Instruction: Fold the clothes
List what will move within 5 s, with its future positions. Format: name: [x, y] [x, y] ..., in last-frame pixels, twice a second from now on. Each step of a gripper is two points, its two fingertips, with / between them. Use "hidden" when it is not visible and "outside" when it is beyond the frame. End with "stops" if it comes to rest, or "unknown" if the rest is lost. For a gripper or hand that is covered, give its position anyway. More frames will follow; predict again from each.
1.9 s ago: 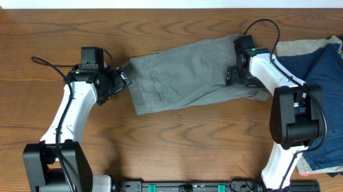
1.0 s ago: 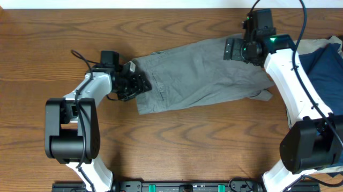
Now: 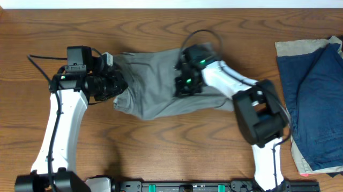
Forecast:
grey shorts: [170, 83] [166, 88] [169, 89] [174, 88] [178, 88] [183, 89] [186, 90] stops
left gripper: [125, 87]/[123, 82] [129, 74]/[126, 70] [133, 74]/[130, 70] [137, 77]/[135, 73] [145, 80]/[143, 76] [169, 82]/[167, 78] [186, 83]/[184, 80] [194, 82]/[190, 75] [186, 71]/[179, 61] [165, 62]/[157, 53] [157, 73]/[152, 62]
right gripper: [177, 95]/[177, 81] [158, 103]/[159, 90] [171, 102]/[171, 88] [193, 98]/[191, 83] [209, 95]/[206, 79] [205, 97]/[202, 82] [203, 98]/[199, 83] [203, 98]/[200, 83] [211, 90]/[208, 75] [213, 84]/[213, 69] [194, 103]/[195, 87]

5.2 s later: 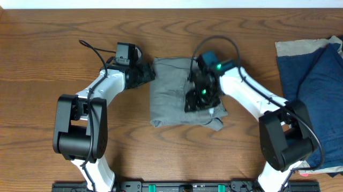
grey shorts: [185, 92] [196, 90] [202, 82] [203, 82] [199, 92] [199, 92] [199, 92] [179, 89] [147, 83] [122, 79] [104, 75]
left gripper: [154, 78]/[150, 66] [152, 93]/[147, 80] [157, 57]/[158, 45] [168, 73]/[167, 62] [162, 101]/[162, 95] [166, 89]/[167, 75] [170, 90]/[172, 76] [156, 86]/[159, 75] [134, 79]/[136, 67] [121, 76]/[122, 62] [120, 77]/[122, 62]
right gripper: [186, 110]/[188, 94] [208, 107]/[206, 93] [216, 90]/[214, 74] [213, 94]/[212, 75] [222, 96]/[221, 76] [227, 96]/[227, 76] stops

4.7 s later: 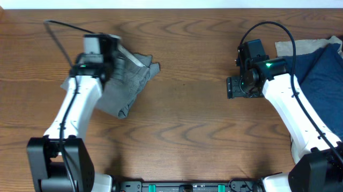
grey shorts: [111, 78] [98, 73] [84, 69] [59, 65] [69, 66] [71, 66] [69, 65] [56, 66] [50, 67] stops
left gripper: [121, 76]/[122, 61] [120, 78]/[121, 63] [119, 80]/[120, 65] [94, 73]/[95, 63] [106, 77]/[106, 62] [105, 68]/[105, 53] [118, 73]/[118, 58] [111, 70]/[110, 55] [118, 74]/[118, 58] [137, 85]/[138, 69] [134, 106]/[133, 90]
right gripper: [229, 98]/[228, 78] [229, 98]/[228, 79] [229, 99]/[228, 79] [229, 100]/[228, 80] [230, 100]/[229, 80] [230, 100]/[229, 81] [230, 101]/[229, 81] [230, 102]/[229, 82] [228, 97]/[229, 77] [226, 91]/[229, 71] [231, 108]/[233, 88]

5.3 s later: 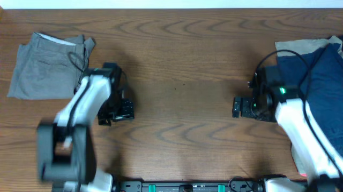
left gripper: [132, 117]/[130, 102] [130, 124]/[128, 105] [127, 131]/[125, 110] [125, 139]/[123, 115] [125, 139]/[123, 115] [125, 139]/[123, 115] [125, 139]/[123, 115] [125, 139]/[123, 115] [124, 139]/[121, 115] [92, 118]/[117, 112] [89, 108]/[118, 105]
right gripper: [234, 117]/[235, 98] [237, 127]/[238, 107] [240, 137]/[240, 117] [243, 148]/[243, 126] [245, 136]/[248, 113] [250, 108]/[284, 106] stops

